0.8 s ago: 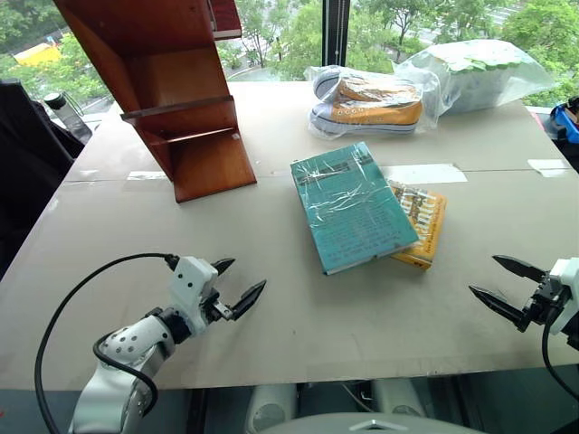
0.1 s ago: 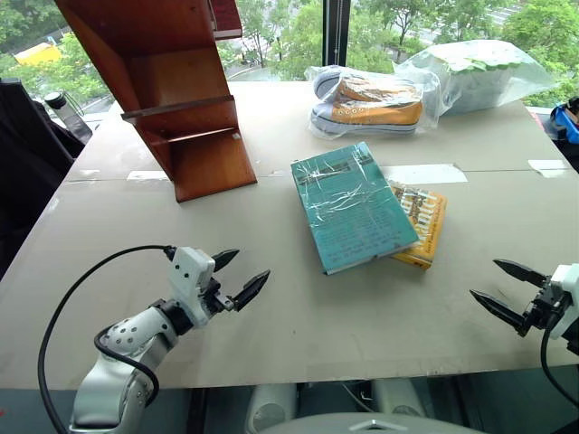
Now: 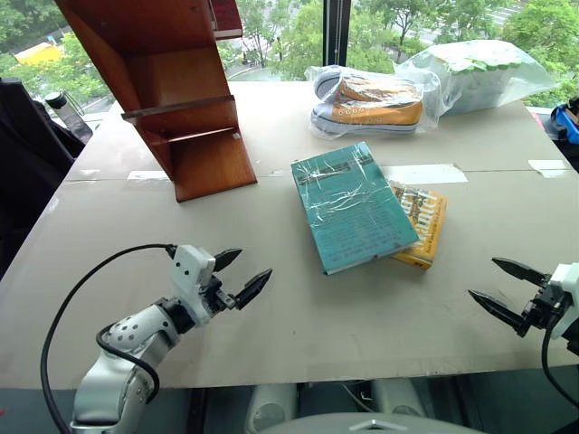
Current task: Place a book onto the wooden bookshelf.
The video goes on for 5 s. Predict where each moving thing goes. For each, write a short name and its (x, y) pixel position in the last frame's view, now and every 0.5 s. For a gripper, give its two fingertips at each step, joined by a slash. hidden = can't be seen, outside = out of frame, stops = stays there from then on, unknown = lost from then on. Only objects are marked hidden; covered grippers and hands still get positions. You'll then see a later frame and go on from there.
teal book: (350, 204) (350, 204) (350, 204) (378, 139) (303, 41) (223, 43) (192, 65) (193, 72) (194, 78) stops
left gripper: (242, 250)/(272, 269) (300, 243)/(304, 257) (340, 240)/(331, 249) (342, 198)/(337, 202) (235, 82)/(237, 89) (156, 63)/(159, 73) (131, 77)/(134, 89) (128, 76)/(134, 94) (126, 74)/(134, 98) (126, 72)/(160, 116) (217, 92)/(261, 129)
right gripper: (491, 259)/(468, 290) (494, 247)/(471, 289) (495, 243)/(474, 290) (506, 210)/(478, 253) (486, 162)/(460, 203) (457, 129)/(437, 168) (443, 111)/(426, 149) (443, 112)/(426, 150) (443, 113)/(425, 150) (445, 114)/(426, 151) (453, 115)/(432, 154)

